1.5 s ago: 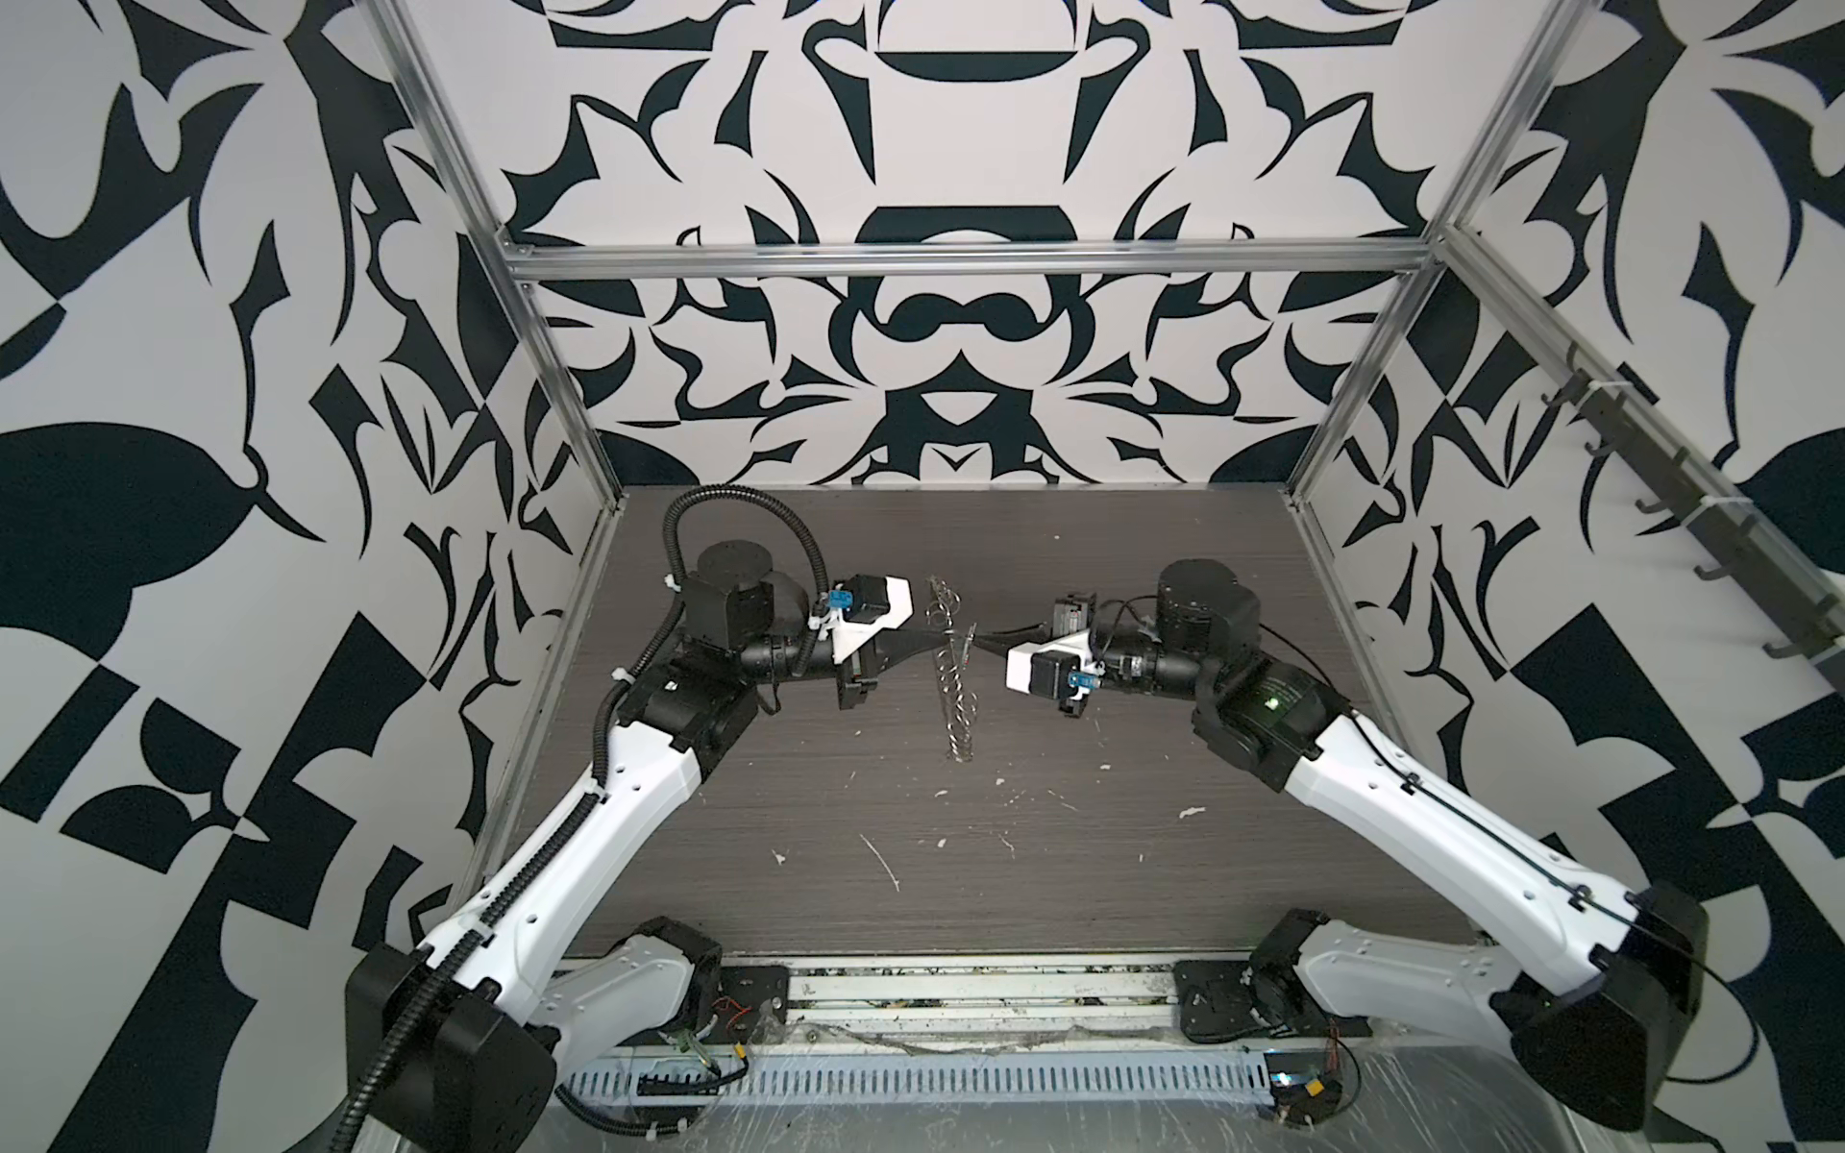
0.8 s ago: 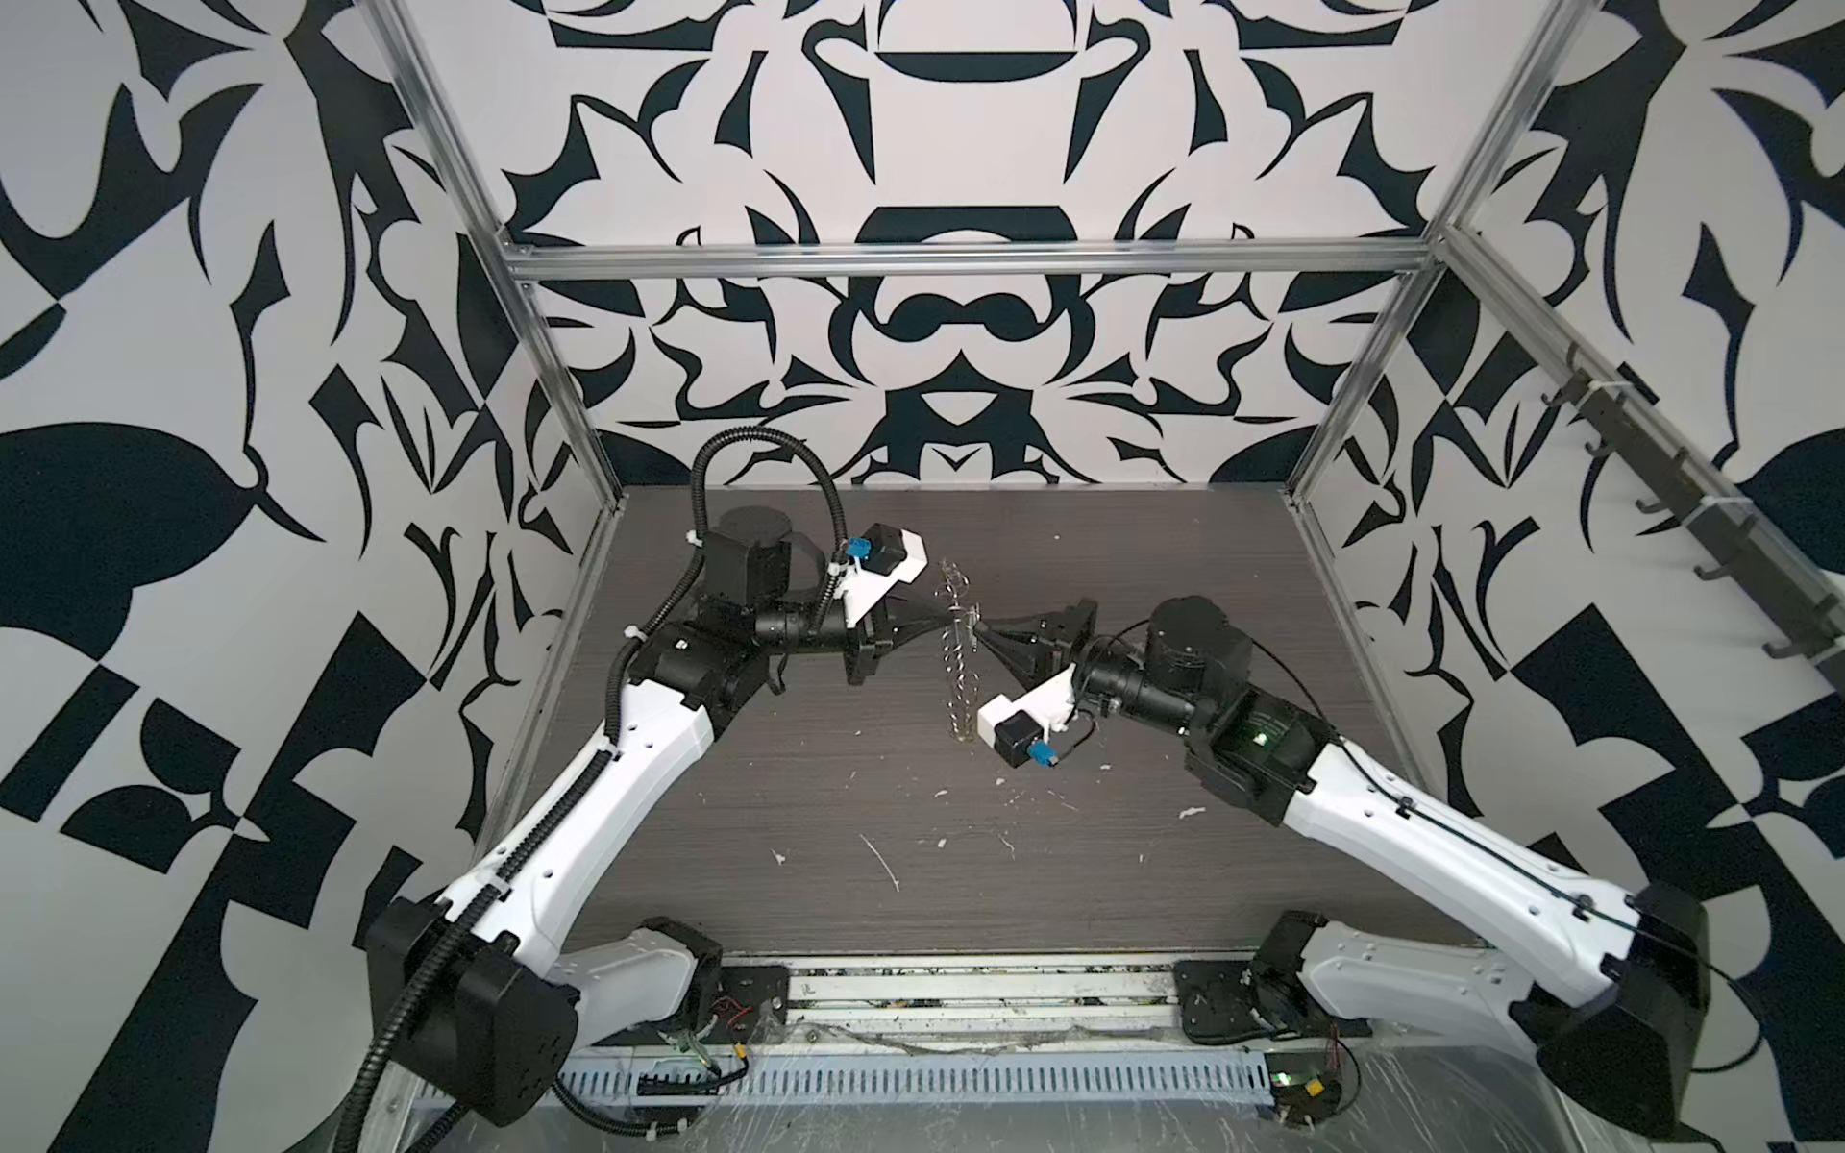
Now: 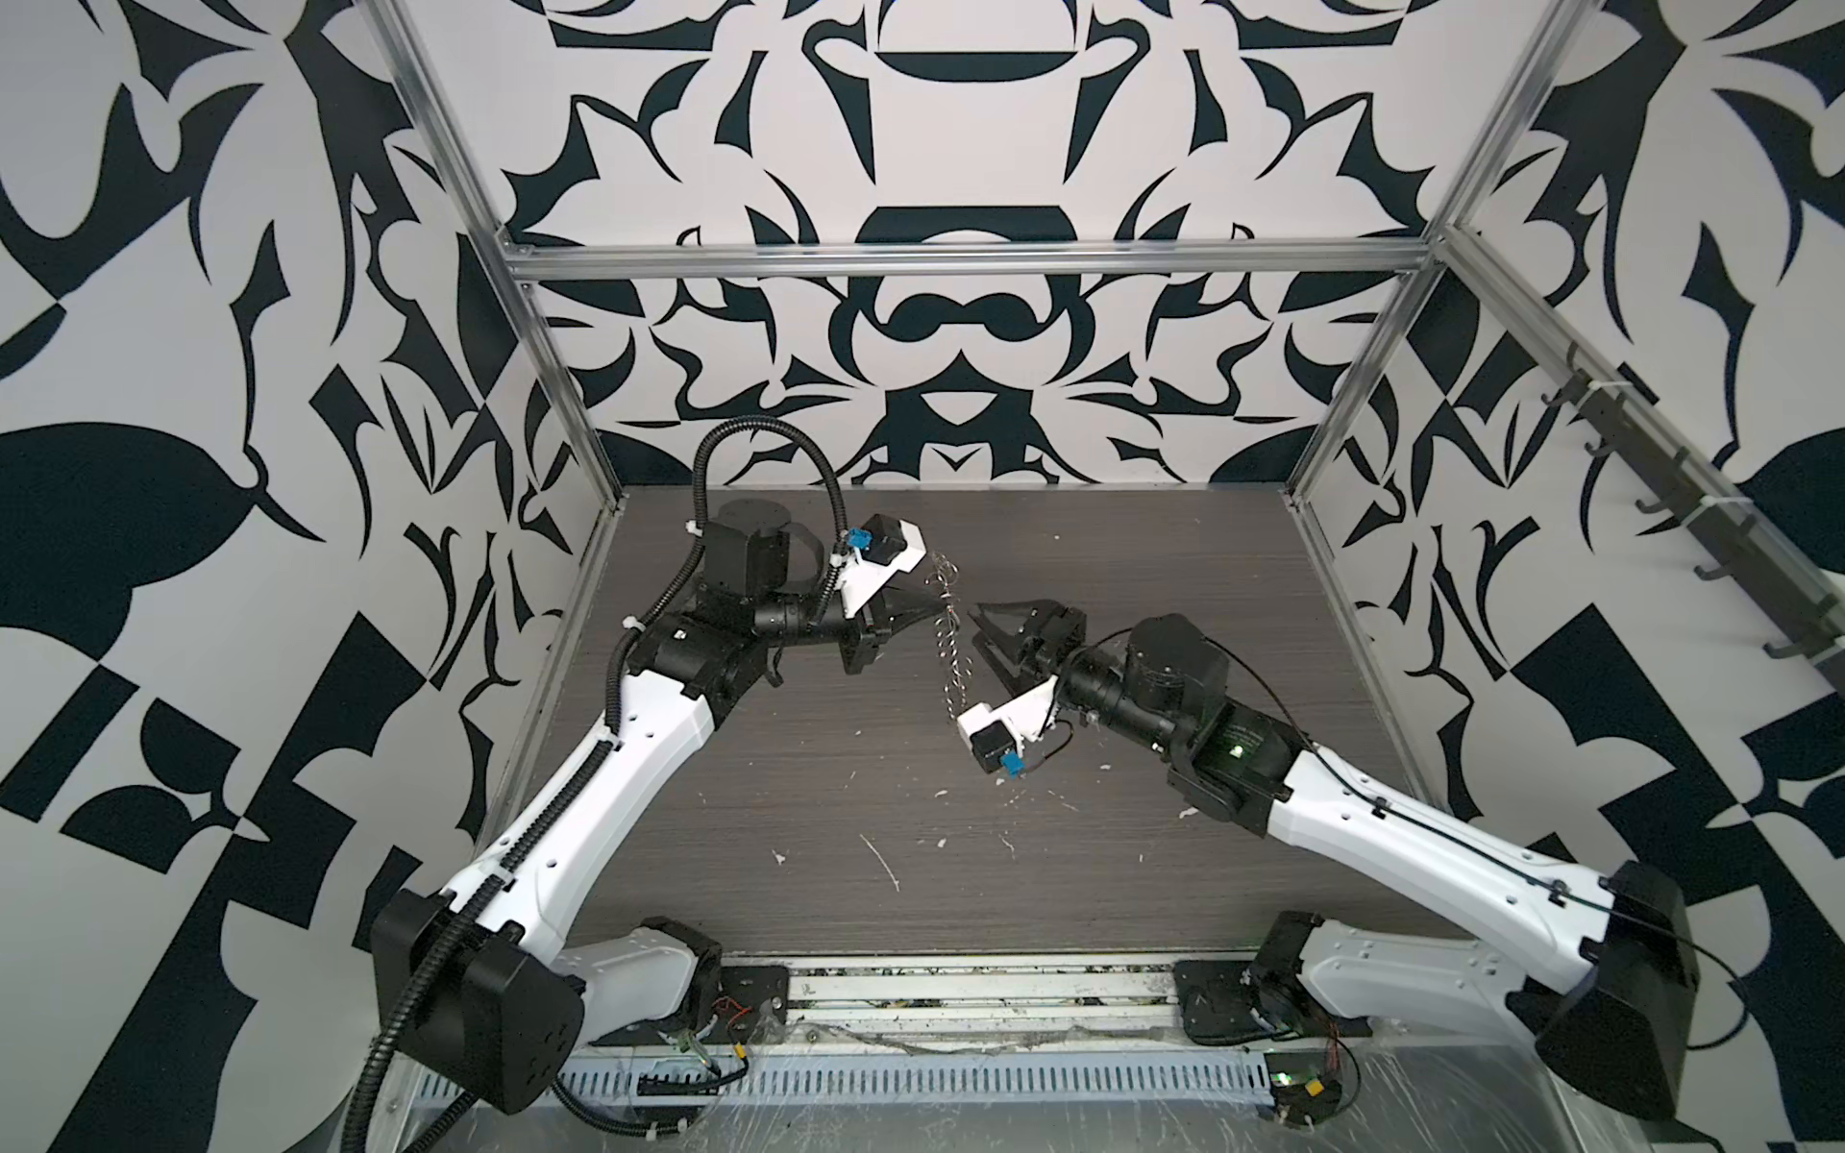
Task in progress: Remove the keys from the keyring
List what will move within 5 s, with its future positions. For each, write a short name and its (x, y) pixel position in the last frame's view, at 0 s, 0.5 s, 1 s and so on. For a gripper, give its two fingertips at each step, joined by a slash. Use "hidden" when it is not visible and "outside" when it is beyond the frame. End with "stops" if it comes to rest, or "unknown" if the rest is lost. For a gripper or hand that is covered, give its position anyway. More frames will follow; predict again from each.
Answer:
large metal keyring with small rings: (951, 640) (917, 649) (921, 667) (914, 684) stops
key with pale green tag: (954, 614) (914, 620) (922, 655) (922, 670) (921, 674) (920, 679) (917, 683) (919, 688) (922, 694) (927, 693) (940, 678)
robot's left gripper: (942, 602)/(942, 602) (912, 612)/(912, 612) (910, 642)/(910, 642) stops
robot's right gripper: (976, 637)/(972, 610) (1015, 608)/(1036, 561) (974, 661)/(980, 633) (953, 682)/(953, 656) (931, 680)/(929, 658) (927, 679)/(924, 654) (917, 688)/(913, 665) (919, 693)/(917, 679) (918, 689)/(917, 680) (921, 678)/(921, 677) (931, 664)/(931, 663)

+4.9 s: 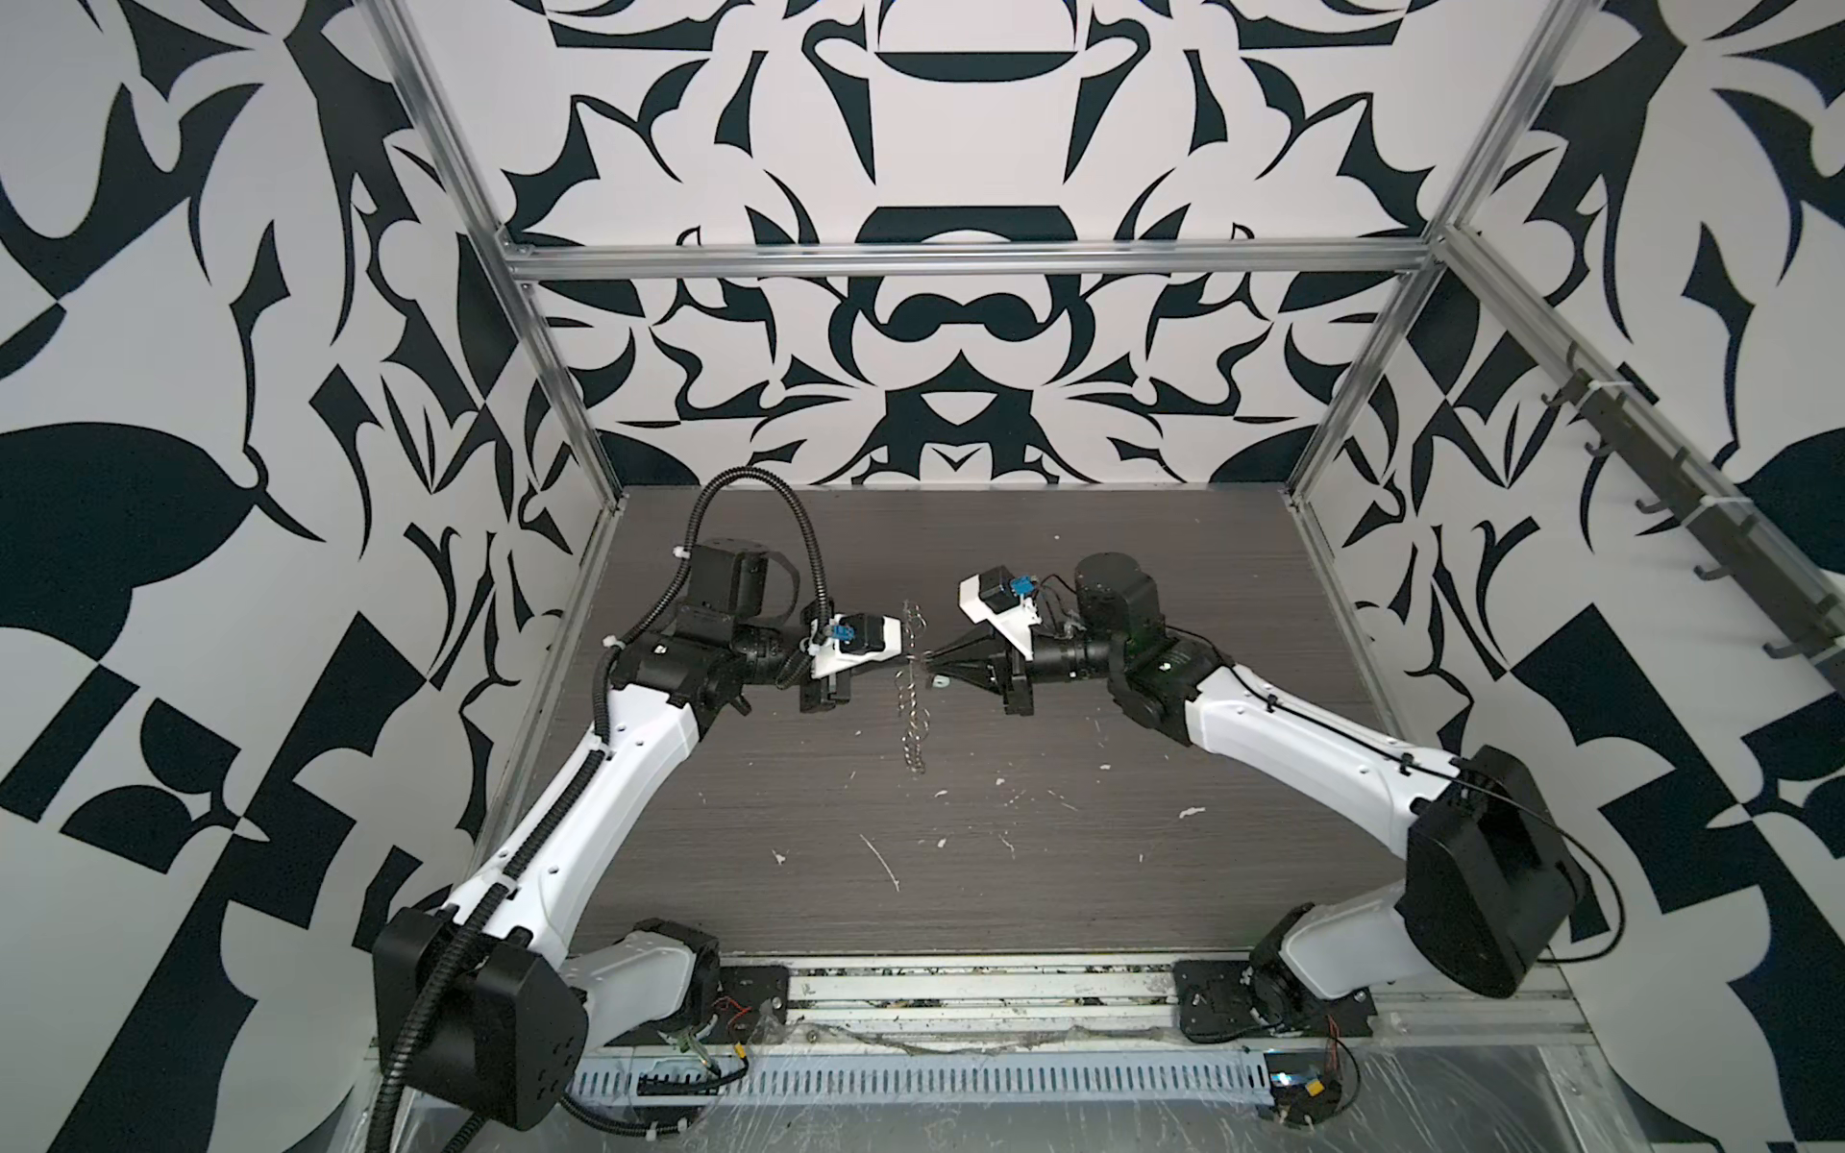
large metal keyring with small rings: (914, 686) (920, 680) (920, 676) (921, 671) (925, 669) (933, 659) stops
robot's left gripper: (904, 657)/(904, 657) (908, 647)/(908, 647) (911, 639)/(911, 639) (913, 638)/(913, 638) (915, 636)/(915, 636) (919, 627)/(919, 627) stops
robot's right gripper: (929, 666)/(929, 665) (933, 654)/(933, 653) (936, 647)/(936, 646) (938, 646)/(938, 644) (938, 643)/(939, 642) (940, 634)/(940, 633) stops

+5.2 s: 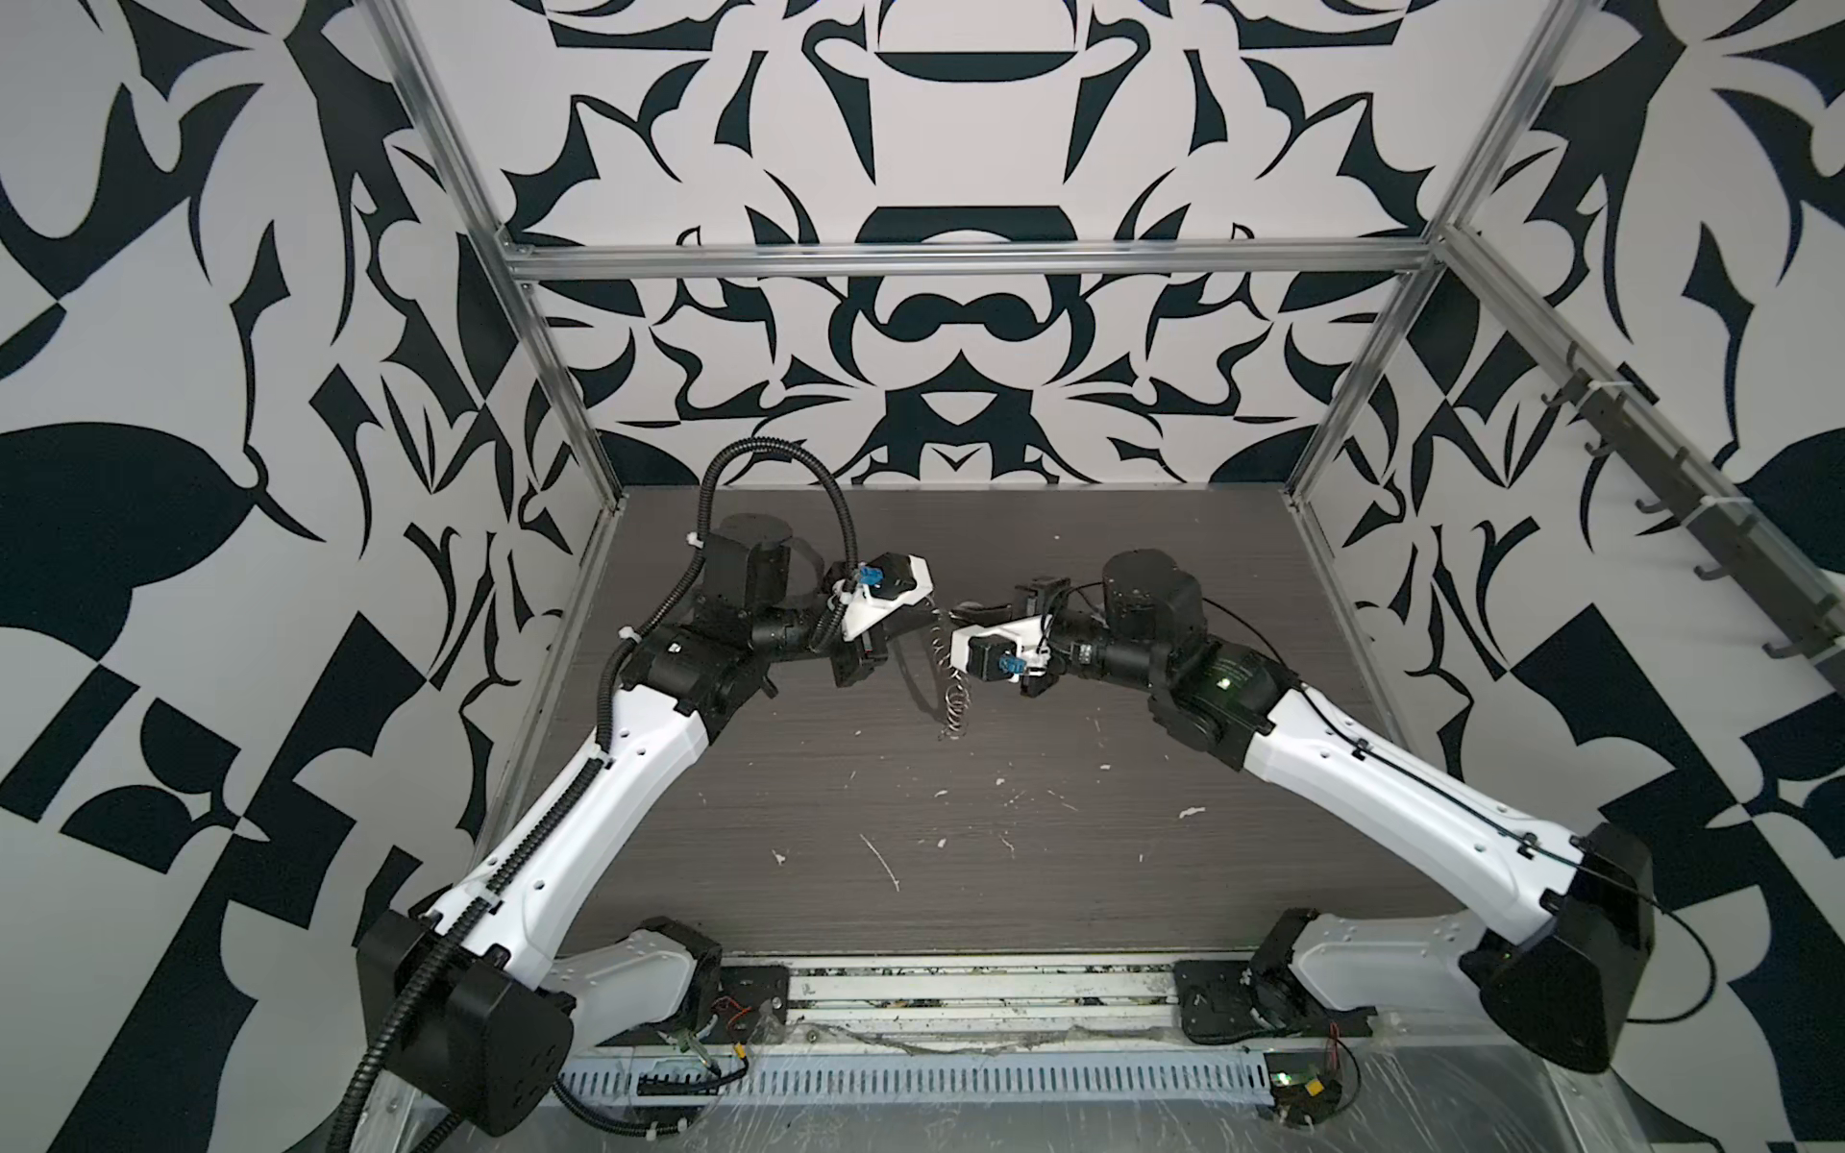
large metal keyring with small rings: (940, 663) (956, 647) (966, 629) (972, 596) (988, 540) (995, 503) (998, 488) (1000, 502) (999, 505) (993, 516) (989, 521)
robot's left gripper: (935, 615)/(935, 615) (946, 601)/(946, 601) (950, 585)/(950, 585) (952, 561)/(952, 561) (976, 501)/(976, 501) (981, 476)/(981, 476) (987, 463)/(987, 463) (996, 466)/(996, 466) (995, 466)/(995, 466) (988, 476)/(988, 476) (976, 477)/(976, 477)
robot's right gripper: (951, 620)/(951, 619) (960, 606)/(960, 605) (961, 589)/(961, 588) (961, 561)/(961, 560) (982, 503)/(982, 502) (981, 487)/(983, 473) (980, 503)/(992, 460) (1010, 512)/(1035, 460) (1021, 529)/(1052, 478) (1070, 518)/(1109, 470) (1074, 491)/(1111, 445)

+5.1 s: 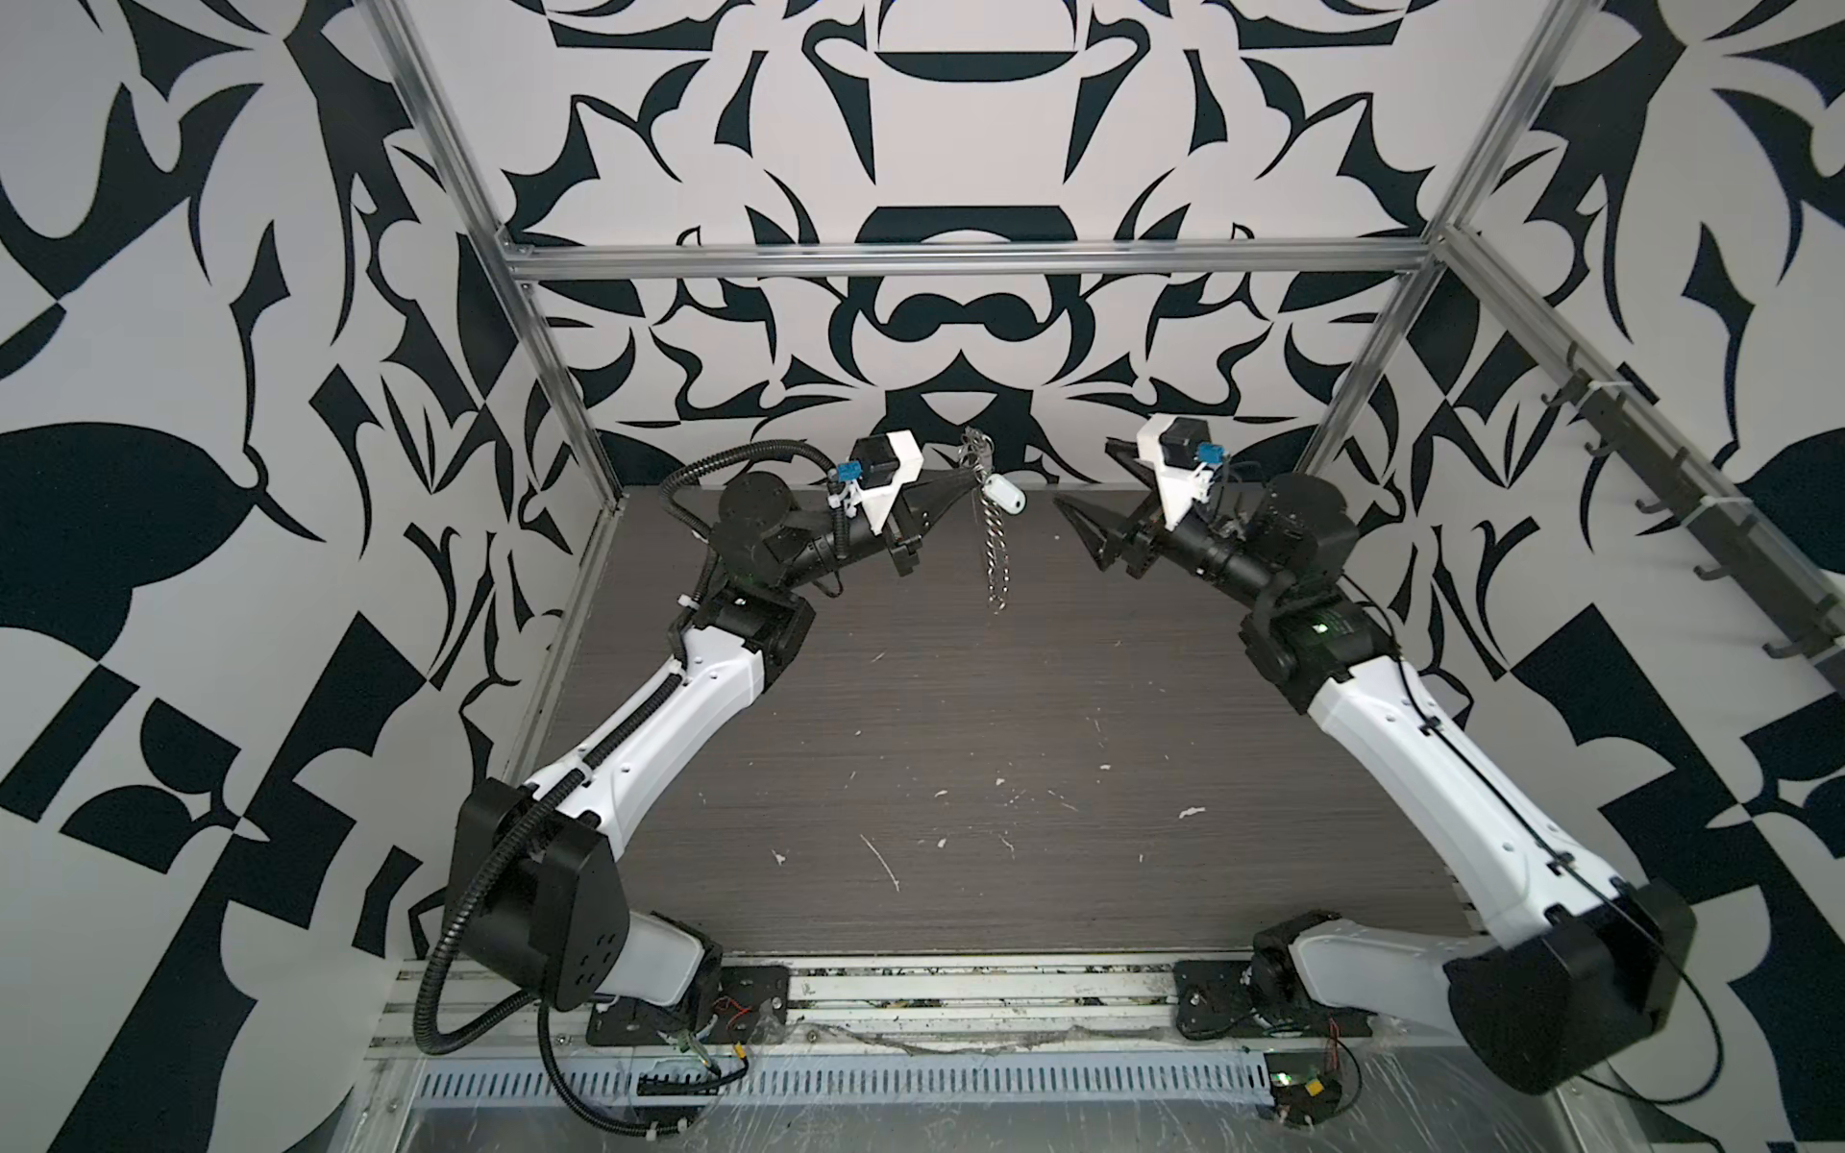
large metal keyring with small rings: (989, 522) (976, 495) (980, 476) (983, 473) (982, 473) (980, 473) (972, 493) (963, 564) (962, 605) (959, 618) (958, 622)
key with pale green tag: (1003, 493) (996, 464) (997, 441) (999, 435) (995, 430) (980, 432) (963, 470) (948, 557) (943, 595) stops
robot's left gripper: (975, 472)/(975, 472) (970, 447)/(970, 447) (971, 427)/(971, 427) (972, 427)/(972, 427) (972, 430)/(972, 430) (972, 429)/(972, 429) (964, 450)/(964, 450) (953, 535)/(953, 535) (952, 570)/(952, 570) stops
robot's right gripper: (1060, 495)/(1108, 447) (1017, 497)/(1081, 473) (1002, 484)/(1068, 464) (1001, 452)/(1069, 430) (1005, 424)/(1075, 399) (979, 424)/(1041, 380) (1037, 453)/(1089, 384) (1027, 532)/(1047, 478) (1002, 592)/(1004, 556) (984, 600)/(985, 575) (972, 596)/(972, 581)

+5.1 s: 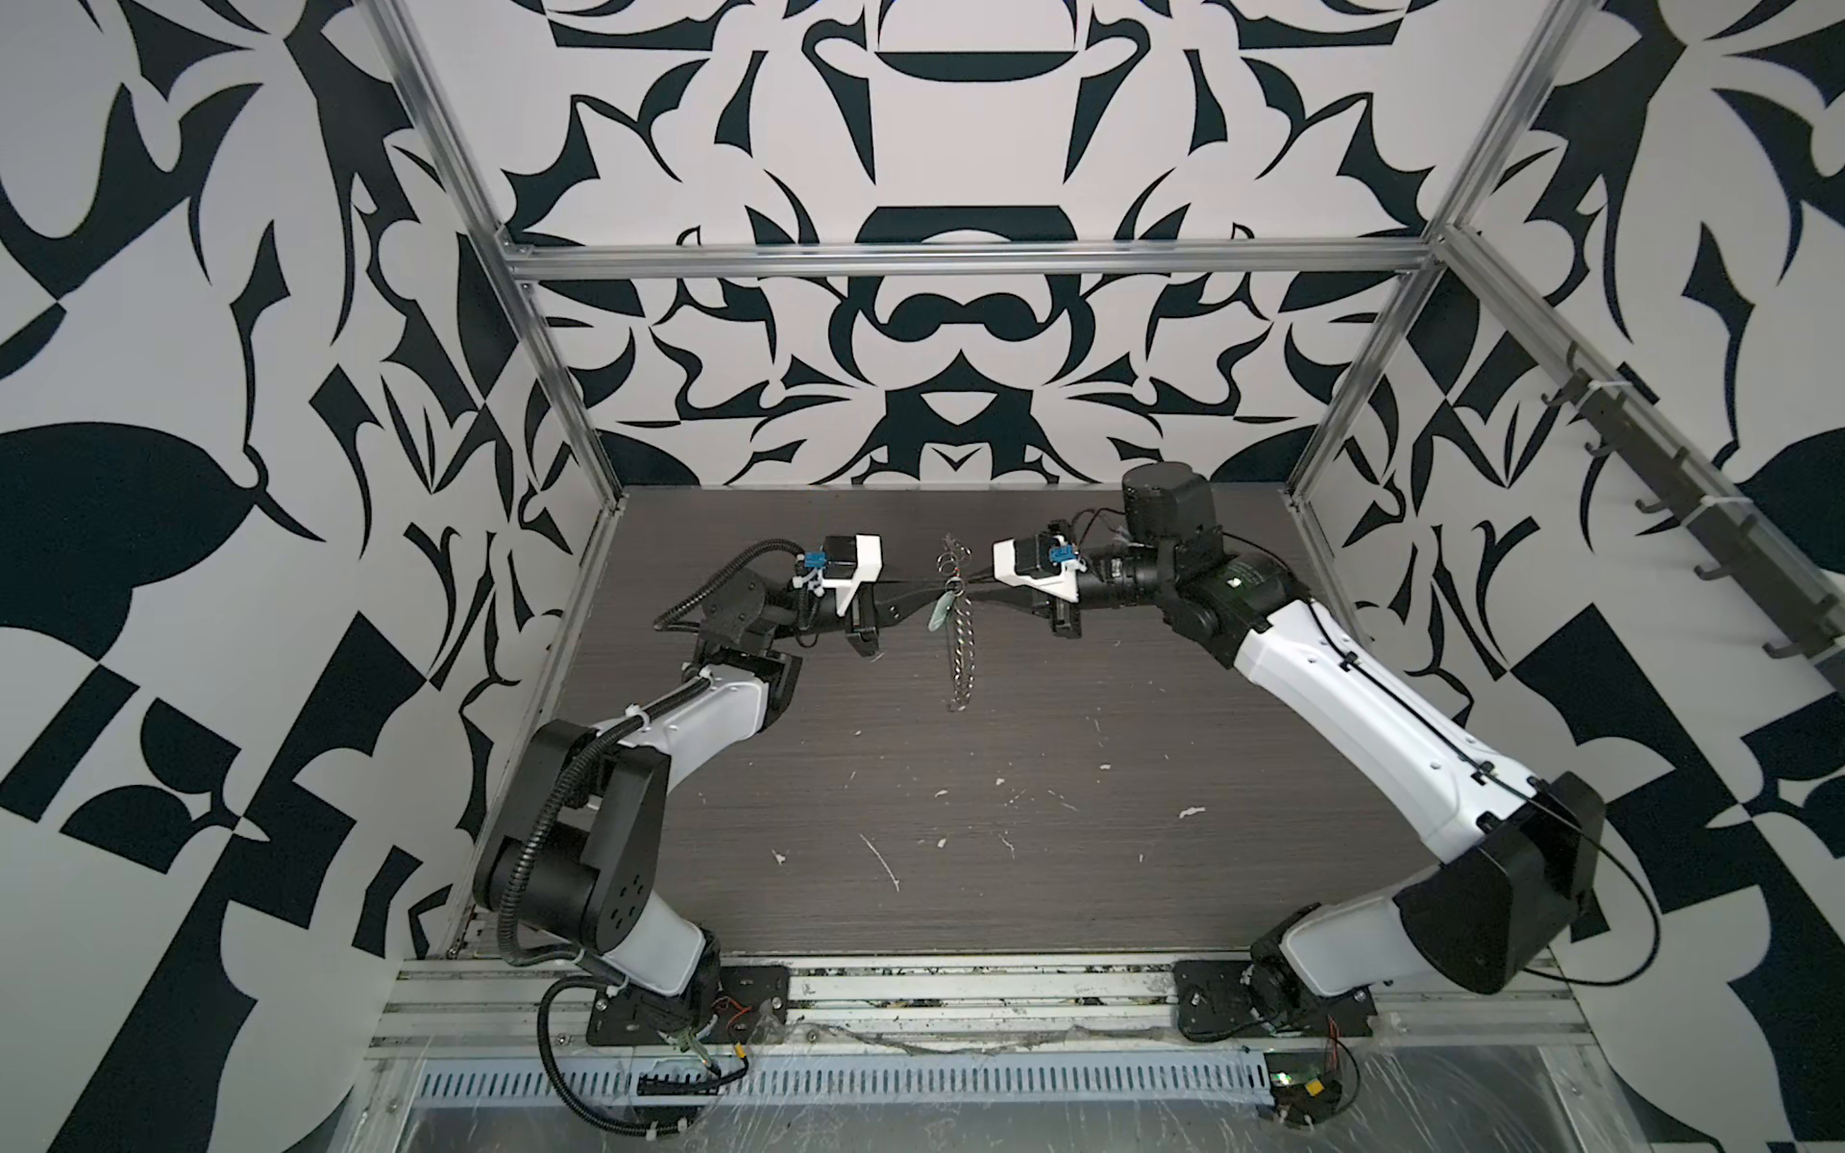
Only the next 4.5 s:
robot's left gripper: (950, 582)/(950, 582) (950, 583)/(950, 583) (948, 587)/(948, 587) (903, 555)/(914, 590) (926, 574)/(938, 595) (934, 581)/(947, 601) stops

